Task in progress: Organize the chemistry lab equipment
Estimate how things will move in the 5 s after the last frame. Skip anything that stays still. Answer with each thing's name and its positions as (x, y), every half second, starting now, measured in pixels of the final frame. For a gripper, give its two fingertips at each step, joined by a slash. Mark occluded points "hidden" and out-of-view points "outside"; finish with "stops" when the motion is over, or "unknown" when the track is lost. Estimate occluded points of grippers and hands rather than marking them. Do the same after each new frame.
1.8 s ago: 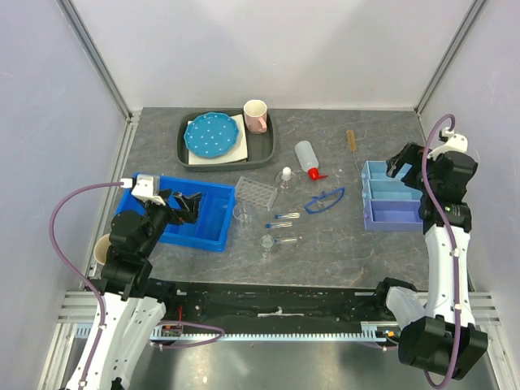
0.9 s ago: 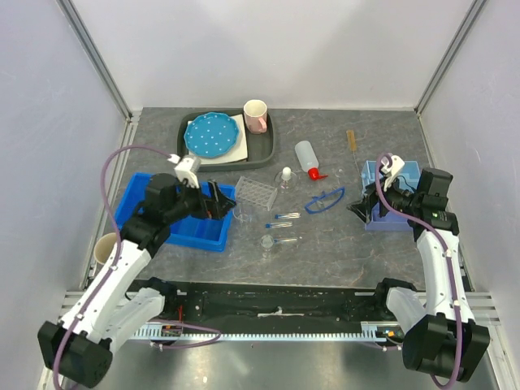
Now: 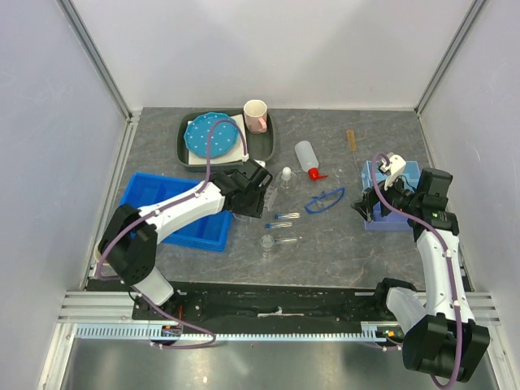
clear glass beaker: (243, 214) (243, 213) hidden hidden hidden (143, 184) (145, 191) stops
robot's left gripper: (243, 211)/(258, 214) (248, 210)/(254, 211) (252, 211)/(252, 211) (238, 197)/(238, 197) (161, 174)/(161, 174) (142, 181)/(142, 181) (147, 192)/(150, 191) (140, 185)/(151, 180) (158, 184)/(179, 175) (218, 205)/(237, 209) (245, 237)/(266, 247)

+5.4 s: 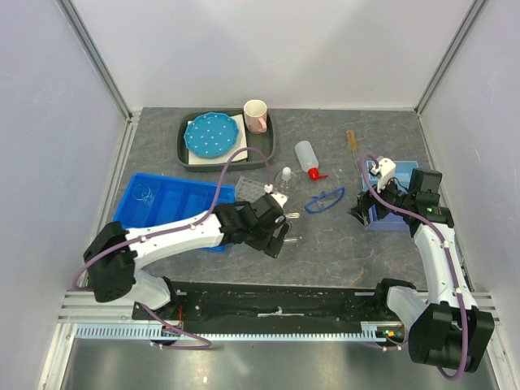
robot's left gripper: (254, 238)/(277, 250) (259, 244)/(277, 254) (259, 244)/(276, 253) (262, 243)/(274, 250) (260, 237)/(273, 243) (208, 198)/(222, 198) (168, 190)/(182, 187) (160, 192)/(173, 188) (161, 198)/(174, 194) (161, 198)/(175, 193) (158, 195)/(176, 190)

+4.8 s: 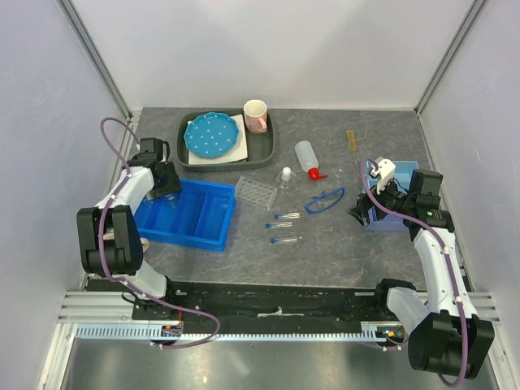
glass flask with white stopper: (286, 180) (286, 180) (286, 180) (286, 180) (286, 180) (286, 180) (286, 180) (286, 180) (286, 179) (282, 172) (224, 187)
robot's left gripper: (160, 198)/(177, 192) (156, 189)/(177, 181) (182, 198)/(203, 195) (191, 199)/(212, 199) (191, 199)/(212, 199) (190, 199)/(211, 199) (190, 199)/(211, 199) (189, 199)/(211, 199) (189, 199)/(210, 198) (181, 196)/(204, 195) (147, 193)/(174, 187)
robot's right gripper: (348, 209)/(366, 192) (348, 210)/(366, 192) (341, 216)/(356, 196) (316, 205)/(327, 183) (292, 194)/(302, 172) (287, 193)/(295, 172) (282, 188)/(290, 168) (280, 186)/(288, 167) (281, 185)/(289, 166) (277, 177)/(285, 156) (225, 196)/(225, 171)

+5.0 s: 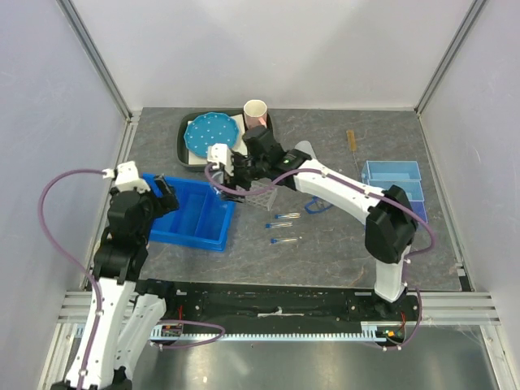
glass flask with white stopper: (223, 188) (209, 198) (195, 209) (193, 208) (193, 204) (193, 204) (193, 204) (193, 204) (193, 204) hidden hidden
robot's left gripper: (145, 194)/(171, 187) (117, 200)/(144, 188) (117, 200)/(144, 187) (119, 199)/(145, 187) (122, 197)/(149, 187) (126, 196)/(156, 187) (169, 188)/(195, 189) (225, 209)/(243, 215) (260, 213)/(282, 223) (288, 195)/(308, 209) (302, 192)/(319, 205)
robot's right gripper: (221, 197)/(222, 172) (186, 214)/(189, 192) (188, 215)/(192, 194) (189, 216)/(194, 192) (186, 211)/(190, 186) (192, 196)/(194, 166) (259, 180)/(265, 150) (319, 191)/(332, 170) (340, 186)/(357, 172) (346, 184)/(363, 172) (348, 182)/(366, 171)

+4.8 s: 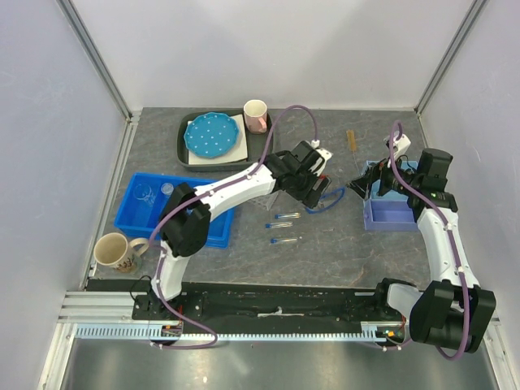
blue safety glasses: (325, 201) (325, 201) (325, 201) (325, 201) (327, 201) (311, 207) (254, 199) (217, 197) (216, 206) (217, 214) (217, 214)
robot's left gripper: (297, 192)/(315, 205) (308, 191)/(321, 203) (314, 193)/(325, 204) (317, 195)/(324, 201) (322, 195)/(322, 195) (305, 202)/(305, 202) (245, 197)/(245, 197) (207, 195)/(207, 195) (209, 203)/(209, 203) (204, 204)/(215, 206) (201, 194)/(222, 197)
robot's right gripper: (347, 183)/(365, 171) (349, 182)/(368, 171) (355, 179)/(375, 169) (356, 179)/(377, 169) (357, 179)/(377, 169) (357, 179)/(378, 169) (357, 179)/(378, 169) (358, 179)/(378, 169) (357, 179)/(378, 170) (357, 180)/(377, 171) (351, 190)/(367, 175)

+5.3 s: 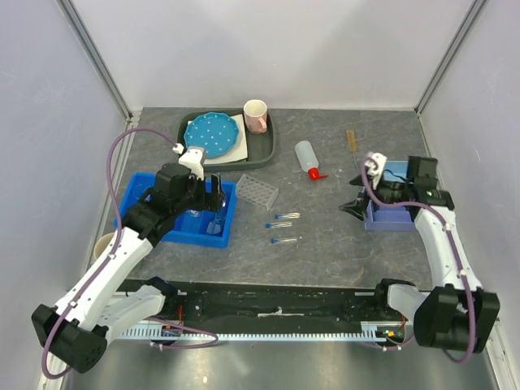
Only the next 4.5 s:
blue-capped test tube: (285, 240) (285, 240) (285, 240) (285, 240) (285, 240) (287, 230) (294, 208) (304, 192) (306, 187) (305, 186)
robot's left gripper: (198, 190)/(223, 195) (185, 186)/(211, 189) (164, 183)/(191, 183) (156, 184)/(182, 183) (156, 183)/(182, 183) (166, 183)/(195, 187) (211, 184)/(232, 196) (279, 204)/(294, 211) (301, 195)/(312, 198) (308, 196)/(310, 197)
robot's right gripper: (339, 206)/(348, 182) (309, 228)/(302, 206) (280, 240)/(275, 228) (279, 246)/(277, 236) (279, 245)/(278, 240) (278, 246)/(278, 243) (297, 196)/(298, 194) (304, 184)/(305, 183) stops

